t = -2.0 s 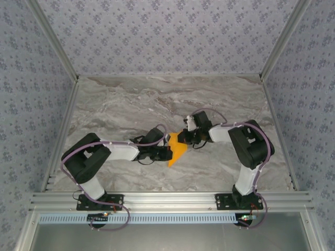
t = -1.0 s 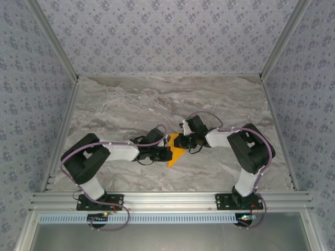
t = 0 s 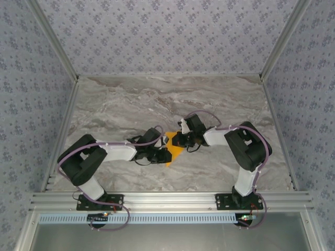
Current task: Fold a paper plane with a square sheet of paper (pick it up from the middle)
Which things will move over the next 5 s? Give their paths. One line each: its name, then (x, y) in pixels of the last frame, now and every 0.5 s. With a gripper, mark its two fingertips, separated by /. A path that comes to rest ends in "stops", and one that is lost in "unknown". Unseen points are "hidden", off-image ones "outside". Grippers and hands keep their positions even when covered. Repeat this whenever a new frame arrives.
robot's left gripper: (170, 161)/(172, 160) (169, 162)/(171, 162) (168, 163)/(169, 163) (164, 168)/(164, 168) (170, 154)/(170, 154) (170, 157)/(170, 157) (169, 162)/(169, 162) (167, 165)/(167, 165) stops
robot's right gripper: (172, 144)/(172, 144) (172, 144)/(172, 144) (172, 144)/(172, 144) (172, 144)/(172, 144) (172, 144)/(172, 144) (172, 144)/(172, 144) (172, 144)/(172, 144) (172, 144)/(172, 144) (169, 152)/(169, 152) (168, 154)/(168, 154) (167, 156)/(167, 156)

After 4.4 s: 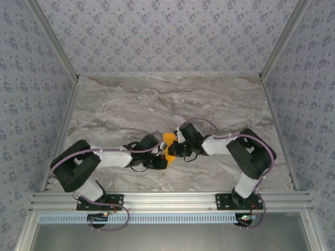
orange folded paper: (171, 147) (171, 147) (172, 147) (172, 147) (171, 147) (170, 144) (170, 140) (169, 124) (167, 122) (165, 123) (162, 123)
robot's left gripper: (166, 166)/(167, 166) (166, 166)/(166, 166) (166, 166)/(166, 166) (162, 163)/(167, 163) (145, 145)/(158, 141) (142, 147)/(156, 142) (143, 150)/(156, 143) (156, 142)/(162, 133) (160, 137)/(163, 129) (161, 132)/(162, 130) (159, 129)/(159, 129)
robot's right gripper: (168, 153)/(168, 153) (166, 157)/(166, 157) (175, 140)/(175, 140) (181, 130)/(183, 131) (171, 142)/(177, 145) (169, 144)/(172, 145) (169, 138)/(169, 138) (170, 119)/(170, 119) (168, 116)/(168, 116) (167, 118)/(167, 119) (179, 122)/(187, 127)

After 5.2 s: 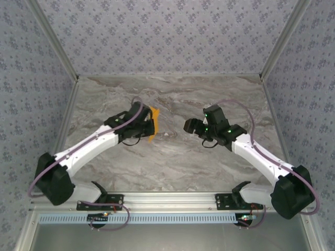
orange folded paper: (153, 122) (150, 136) (151, 141) (157, 142) (163, 142) (167, 143) (168, 143) stops
robot's left gripper: (151, 129)/(152, 129) (148, 140)/(149, 141) (146, 134)/(162, 134) (114, 140)/(130, 131) (115, 143)/(131, 134) (124, 146)/(138, 136) (140, 148)/(152, 139) (150, 152)/(158, 146) (158, 148)/(163, 144) (161, 148)/(165, 145) (165, 145)/(166, 144)
robot's right gripper: (186, 127)/(198, 132) (195, 135)/(209, 140) (188, 141)/(196, 143) (150, 145)/(152, 145) (158, 151)/(161, 150) (169, 143)/(174, 143) (171, 145)/(176, 147) (175, 145)/(178, 147) stops

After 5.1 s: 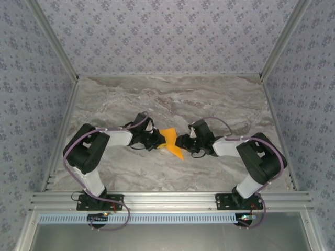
orange folded paper: (170, 142) (170, 142) (170, 142) (169, 143) (166, 143) (164, 144) stops
robot's left gripper: (165, 145)/(166, 144) (166, 144)/(167, 144) (166, 143)/(167, 143) (165, 142)/(167, 140) (143, 136)/(149, 129) (150, 146)/(154, 142) (157, 148)/(160, 145) (160, 146)/(162, 144) stops
robot's right gripper: (175, 144)/(181, 146) (171, 151)/(180, 146) (170, 152)/(175, 146) (171, 147)/(172, 147) (171, 148)/(171, 148) (166, 148)/(166, 148) (165, 149)/(165, 149) (164, 151)/(164, 151) (163, 150)/(165, 150) (164, 151)/(167, 151) (165, 150)/(168, 150)

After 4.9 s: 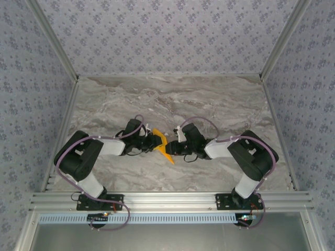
robot's left gripper: (162, 145)/(163, 143) (162, 144)/(163, 143) (160, 147)/(162, 145) (161, 147)/(163, 146) (160, 144)/(162, 143) (160, 145)/(161, 144) (158, 144)/(160, 143) (156, 146)/(157, 145) (155, 147)/(157, 146) (152, 146)/(154, 145) (152, 146)/(154, 145)
robot's right gripper: (165, 150)/(168, 150) (166, 151)/(167, 151) (164, 153)/(164, 153) (163, 153)/(164, 153) (163, 151)/(166, 151) (163, 150)/(166, 150) (162, 148)/(164, 148) (162, 148)/(165, 148) (163, 147)/(164, 147) (160, 151)/(160, 151) (159, 150)/(160, 150)

